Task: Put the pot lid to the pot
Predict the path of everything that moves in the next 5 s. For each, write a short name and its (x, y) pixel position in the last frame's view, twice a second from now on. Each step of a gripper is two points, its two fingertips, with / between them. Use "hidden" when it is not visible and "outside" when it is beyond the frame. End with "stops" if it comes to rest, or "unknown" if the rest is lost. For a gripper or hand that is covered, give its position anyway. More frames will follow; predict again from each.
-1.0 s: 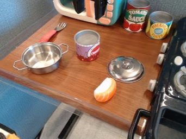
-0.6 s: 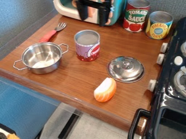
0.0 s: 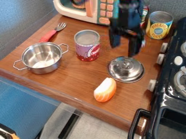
silver pot lid: (126, 69) (126, 69) (124, 69) (111, 61) (90, 46) (68, 37) (47, 48) (39, 54) (39, 55) (41, 54) (42, 54)
black robot gripper: (115, 47)/(131, 56) (118, 59)/(132, 70) (121, 62)/(128, 67) (109, 55)/(114, 58) (87, 41)/(92, 43) (64, 32)/(70, 34) (43, 43)/(49, 45) (35, 49)/(41, 51) (35, 51)/(41, 53) (37, 50)/(46, 51) (35, 38)/(54, 42)

